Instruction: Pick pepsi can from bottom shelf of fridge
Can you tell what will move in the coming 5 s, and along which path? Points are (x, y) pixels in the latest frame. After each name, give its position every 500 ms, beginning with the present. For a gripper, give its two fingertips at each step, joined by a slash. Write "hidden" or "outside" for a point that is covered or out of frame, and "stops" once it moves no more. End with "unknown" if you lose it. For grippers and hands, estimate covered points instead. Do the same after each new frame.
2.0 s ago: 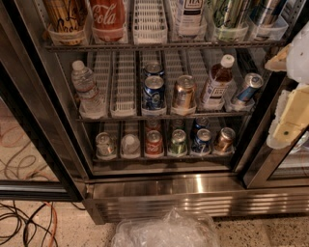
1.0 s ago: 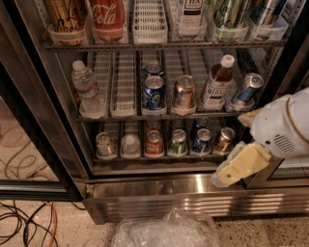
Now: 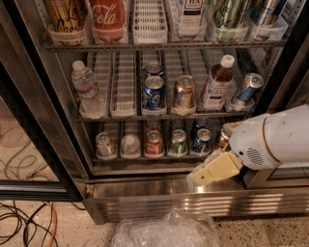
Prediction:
robot gripper: (190, 181)/(224, 126) (183, 178)/(222, 132) (176, 179)/(219, 147) (175, 170)/(220, 142) (175, 160)/(221, 138) (169, 165)/(216, 145) (167, 166)/(214, 150) (167, 164)/(215, 154) (168, 162)/(216, 154) (174, 156)/(221, 151) (182, 151)/(220, 148)

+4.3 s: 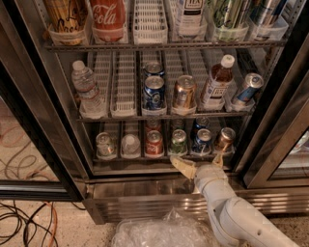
robot gripper: (171, 158)/(221, 152) (179, 152)/(220, 149) (190, 149)/(215, 148) (193, 148)/(213, 147) (194, 145)/(212, 145) (193, 142)/(213, 142) (191, 139)/(213, 141) (191, 137)/(214, 140) (192, 137)/(214, 140) (193, 137)/(215, 140) (195, 137)/(217, 140)

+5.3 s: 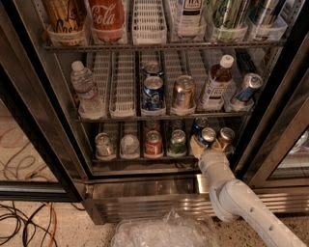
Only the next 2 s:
blue Pepsi can: (205, 140) (205, 140) (213, 148) (225, 159) (238, 170)
blue Pepsi can: (199, 129) (199, 129) (199, 132) (200, 136) (201, 140)
robot gripper: (193, 137)/(216, 140) (192, 137)/(216, 140) (200, 145)/(226, 148) (211, 157)/(241, 160) (223, 169)/(256, 172)

